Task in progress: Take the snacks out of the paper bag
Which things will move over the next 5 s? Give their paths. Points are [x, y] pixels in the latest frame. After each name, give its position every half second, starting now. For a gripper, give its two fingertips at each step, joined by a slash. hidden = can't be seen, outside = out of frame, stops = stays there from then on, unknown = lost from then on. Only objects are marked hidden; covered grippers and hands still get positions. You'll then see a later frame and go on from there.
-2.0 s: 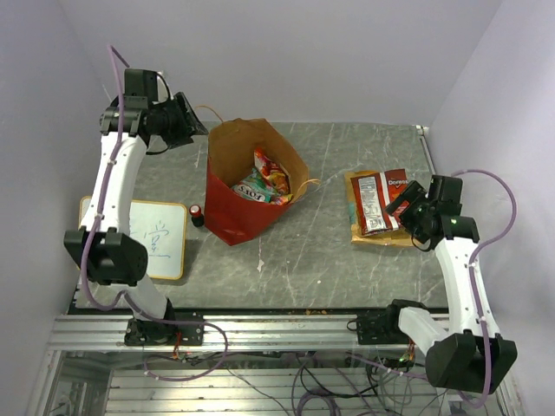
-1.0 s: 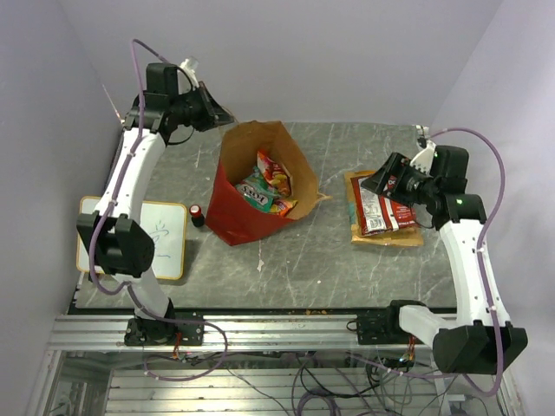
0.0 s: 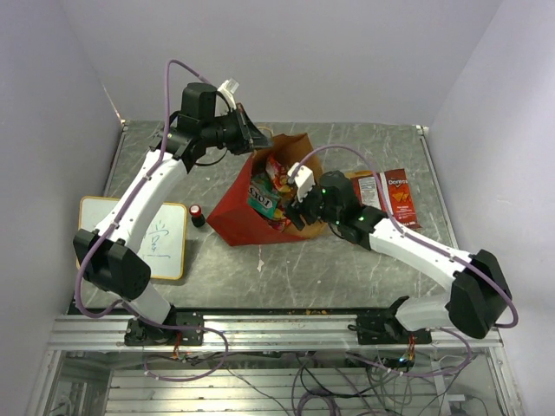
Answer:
orange and white snack packet: [278, 177] [279, 180] [279, 182] [285, 182] [327, 170] [375, 170] [396, 181] [401, 197] [397, 210] [394, 215] [391, 218]
robot's right gripper: [284, 213]/[297, 197] [278, 200]/[287, 183] [281, 187]/[282, 186] [284, 185]/[285, 184] [327, 176]/[328, 175] [383, 158]/[384, 158] [406, 175]/[407, 176] [403, 187]/[404, 187] [395, 207]/[396, 207] [380, 226]/[382, 229] [375, 231]/[383, 239]

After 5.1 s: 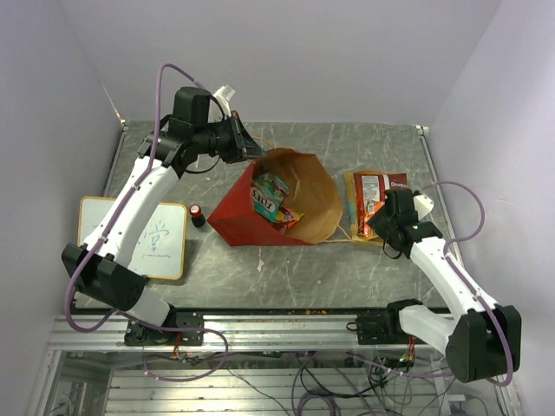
red paper bag: [277, 200] [278, 202] [279, 204] [279, 209] [280, 214] stops
teal Fox's candy packet: [269, 196] [270, 197] [271, 198] [274, 203] [275, 211] [276, 215] [276, 217] [275, 217] [278, 219] stops
orange Fox's Fruits candy packet: [282, 220] [282, 221] [283, 222] [280, 230] [276, 238] stops
robot's left gripper: [266, 154]/[266, 154] [270, 149]/[270, 149] [276, 157]/[276, 157] [282, 169]/[282, 169] [292, 191]/[292, 191] [297, 201]/[297, 201] [298, 189]/[298, 189] [291, 183]/[291, 183] [290, 180]/[290, 180] [284, 175]/[284, 175] [281, 173]/[281, 173]
robot's right gripper: [374, 223]/[388, 236] [359, 192]/[383, 196] [305, 220]/[319, 202] [291, 239]/[297, 223] [273, 256]/[277, 240] [290, 238]/[299, 219] [265, 218]/[280, 197] [255, 197]/[268, 184] [263, 196]/[263, 195] [271, 208]/[272, 207] [276, 208]/[277, 207]

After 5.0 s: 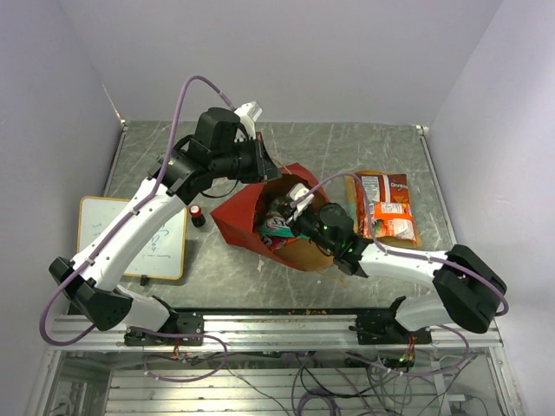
teal Fox's candy packet: [279, 220] [280, 221] [282, 221] [282, 220] hidden hidden [290, 217] [309, 217] [345, 198] hidden hidden
robot's left gripper: [280, 173]/[280, 173] [281, 178]/[281, 178] [280, 179]/[280, 179] [281, 181]/[281, 181] [282, 180]/[282, 180] [282, 180]/[282, 180] [282, 178]/[282, 178] [276, 171]/[276, 171] [267, 165]/[267, 165] stops
robot's right gripper: [277, 208]/[278, 207] [278, 229]/[285, 212] [280, 236]/[284, 215] [279, 219]/[286, 201] [272, 228]/[279, 205] [275, 218]/[278, 210] [276, 212]/[277, 210] [293, 216]/[294, 214] [345, 182]/[346, 179] [382, 152]/[383, 151] [407, 156]/[408, 156]

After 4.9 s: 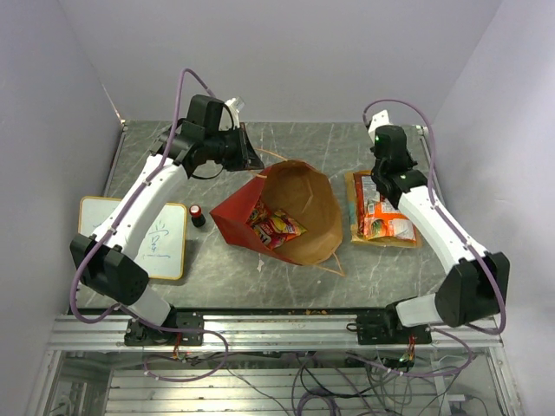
teal Fox's candy packet: hidden [395, 161] [388, 170] [383, 187] stops
yellow M&M's packet: hidden hidden hidden hidden hidden hidden [253, 238] [253, 238] [252, 237] [250, 234] [247, 227]
robot's left gripper: [263, 165]/[263, 165] [262, 167]/[262, 167] [262, 167]/[262, 167] [262, 168]/[262, 168] [262, 168]/[262, 168] [268, 168]/[268, 168] [284, 190]/[284, 190] [282, 187]/[282, 187] [282, 187]/[282, 187] [279, 189]/[279, 189] [274, 186]/[274, 186]
robot's right gripper: [407, 155]/[408, 155] [410, 158]/[411, 157] [400, 165]/[401, 164] [379, 174]/[380, 173] [360, 180]/[370, 175] [346, 169]/[367, 159] [298, 253]/[300, 230] [290, 248]/[288, 228] [286, 243]/[282, 224] [277, 222]/[277, 220] [286, 222]/[286, 220]

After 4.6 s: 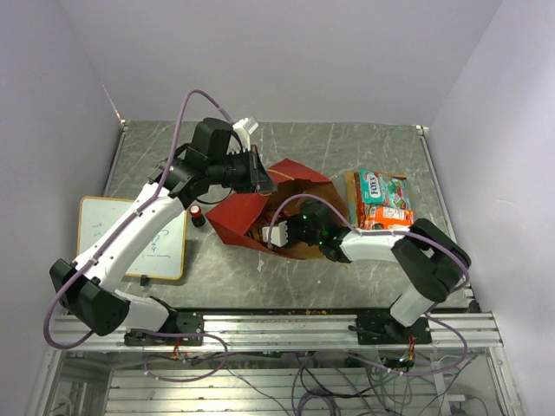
red paper bag: [278, 211] [273, 206] [275, 209] [276, 208] [277, 208] [277, 208] [277, 208] [277, 214] [277, 221] stops
orange Fox's Fruits candy packet: [276, 232] [284, 232] [315, 193] hidden hidden hidden [383, 195] stops
robot's left gripper: [277, 188]/[277, 188] [275, 186]/[275, 186] [271, 181]/[271, 181] [266, 178]/[266, 178] [267, 179]/[267, 179] [267, 179]/[267, 179] [269, 180]/[269, 180] [269, 193]/[269, 193] [279, 188]/[279, 188] [281, 186]/[281, 186] [285, 187]/[285, 187]
robot's right gripper: [278, 221]/[278, 220] [293, 226]/[293, 224] [337, 195]/[337, 193] [389, 164]/[391, 163] [407, 190]/[408, 189] [397, 196]/[398, 195] [369, 213]/[386, 206] [349, 194]/[368, 178] [316, 241]/[319, 223] [272, 257]/[272, 238] [244, 238]/[251, 219]

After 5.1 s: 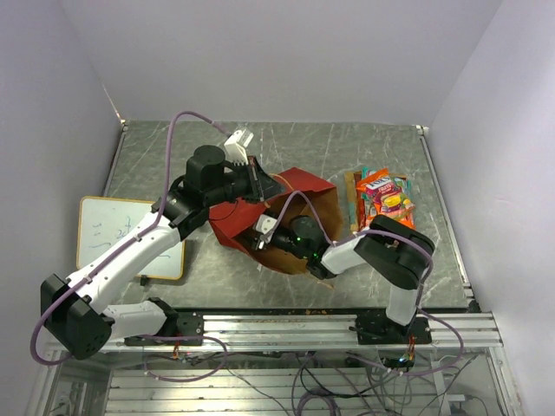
red paper bag: [277, 222] [276, 223] [273, 213] [267, 197] [271, 203] [273, 218] [274, 228] [275, 230] [277, 234] stops
yellow M&M's packet: hidden hidden hidden [305, 207] hidden [340, 202] [337, 210] [334, 217] hidden hidden hidden
small red snack packet: hidden hidden hidden [248, 211] [248, 211] [250, 214] [252, 218] [252, 218] hidden hidden [252, 221]
robot's left gripper: [285, 188]/[285, 188] [280, 188]/[280, 188] [271, 183]/[271, 183] [264, 174]/[264, 174] [259, 171]/[259, 171] [272, 165]/[272, 165] [278, 179]/[278, 179] [282, 190]/[282, 190] [281, 208]/[281, 208] [282, 208]/[282, 208] [281, 196]/[281, 196]
robot's right gripper: [239, 233]/[246, 215] [239, 226]/[240, 224] [269, 224]/[270, 223] [314, 201]/[315, 200] [350, 146]/[352, 145] [356, 167]/[357, 166] [331, 207]/[332, 206] [325, 208]/[330, 206] [326, 182]/[339, 175] [329, 213]/[341, 194] [298, 268]/[297, 246]

